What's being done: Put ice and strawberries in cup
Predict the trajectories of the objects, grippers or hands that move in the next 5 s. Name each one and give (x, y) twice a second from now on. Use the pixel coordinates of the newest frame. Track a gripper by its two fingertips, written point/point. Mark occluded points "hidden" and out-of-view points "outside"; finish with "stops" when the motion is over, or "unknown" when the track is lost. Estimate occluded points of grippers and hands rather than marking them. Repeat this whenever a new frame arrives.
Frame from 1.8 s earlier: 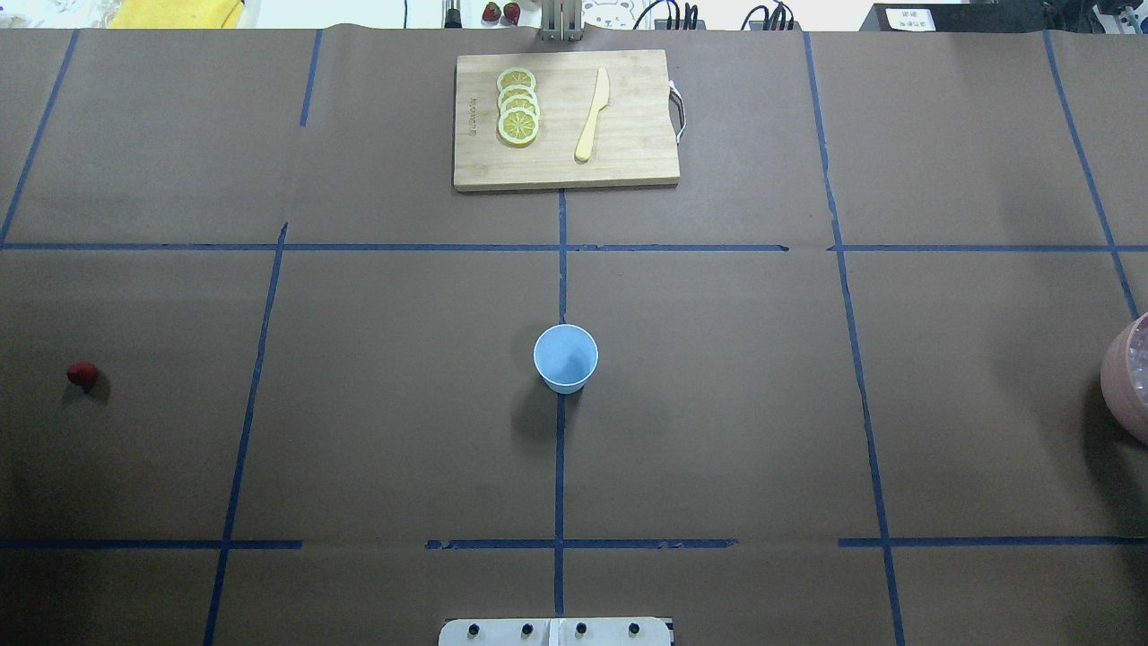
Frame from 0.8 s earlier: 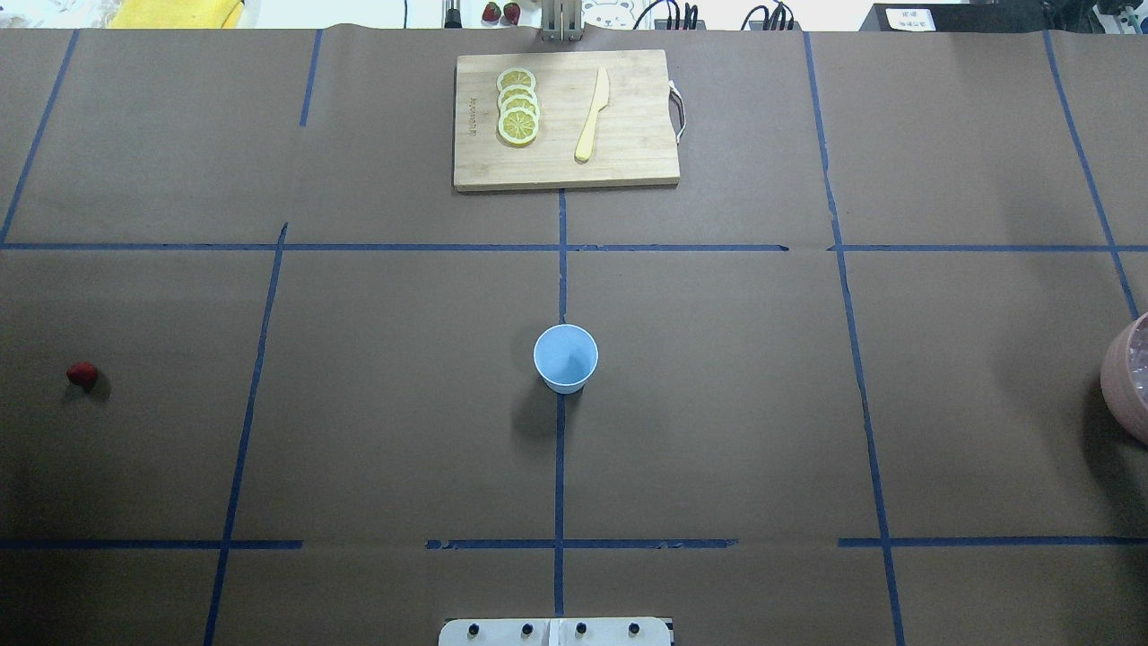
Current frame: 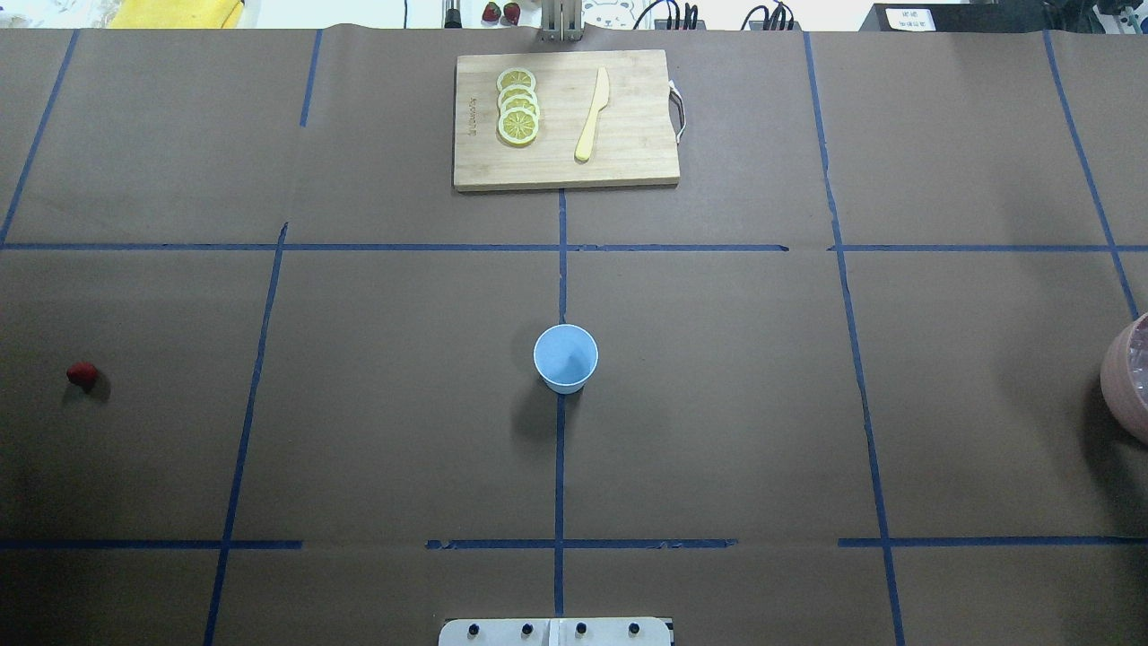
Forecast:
clear ice cube: hidden hidden hidden hidden hidden hidden (1087, 209) (916, 225) (761, 246) (661, 283) (610, 322)
black robot gripper: outside outside outside outside outside outside (1086, 218)/(1094, 204) (913, 232)/(926, 221) (755, 251)/(772, 243) (651, 287)/(673, 282) (601, 323)/(621, 320)

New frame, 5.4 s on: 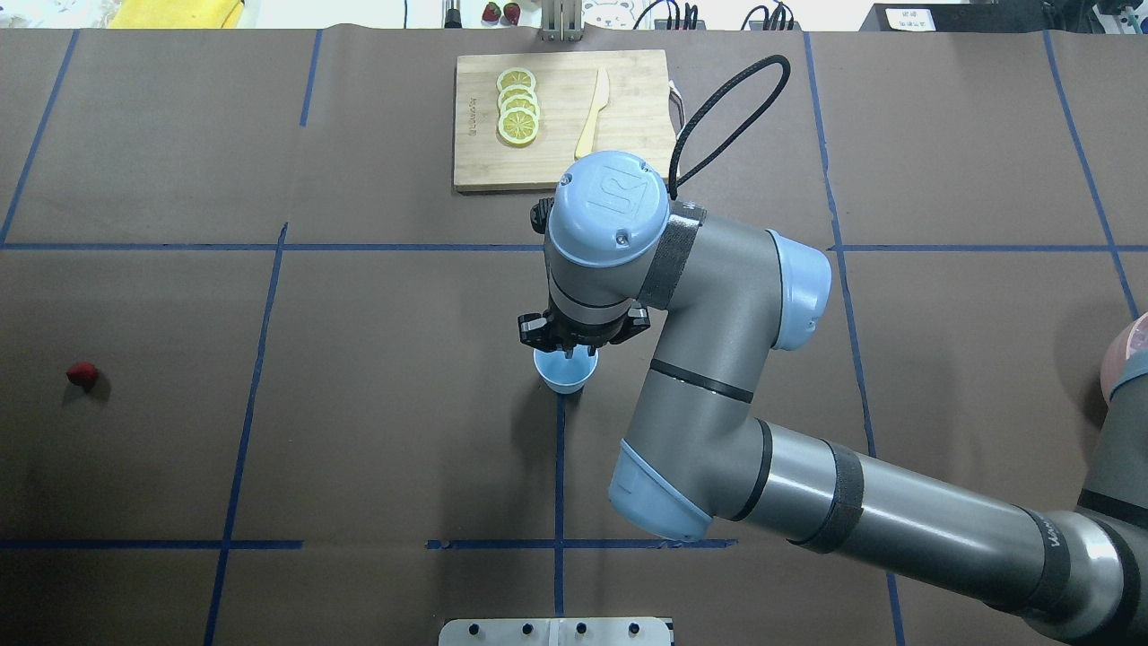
black robot gripper: (560, 352)/(579, 352) (553, 353)/(587, 350) (547, 353)/(594, 348) (543, 350)/(601, 344) (614, 321)/(673, 311) (809, 273)/(846, 253) (1006, 282)/(1016, 258) outside outside outside outside

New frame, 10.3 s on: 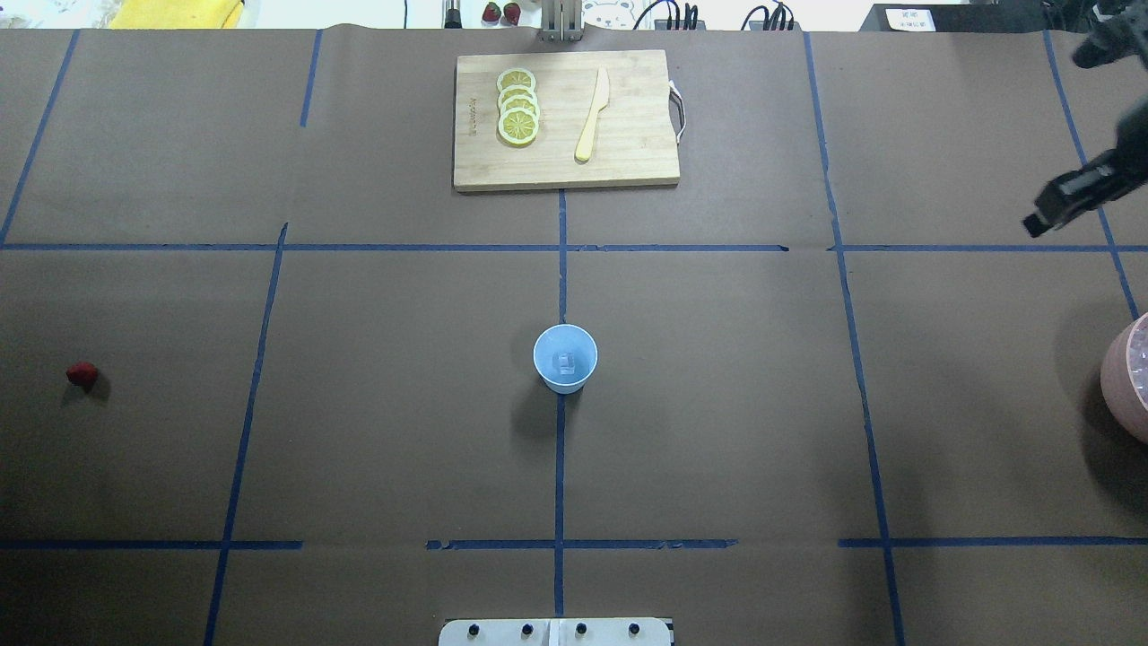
clear ice cube: (1039, 230) (766, 256) (654, 292) (605, 321) (563, 346) (558, 356) (553, 370) stops
black robot gripper: (1031, 233)/(1044, 222) (755, 261)/(777, 251) (643, 296)/(664, 289) (595, 323)/(616, 319) (552, 346)/(574, 345) (543, 347)/(580, 343) (539, 342)/(599, 334) (571, 305)/(650, 297) (744, 243)/(789, 224) (958, 247)/(971, 224) outside

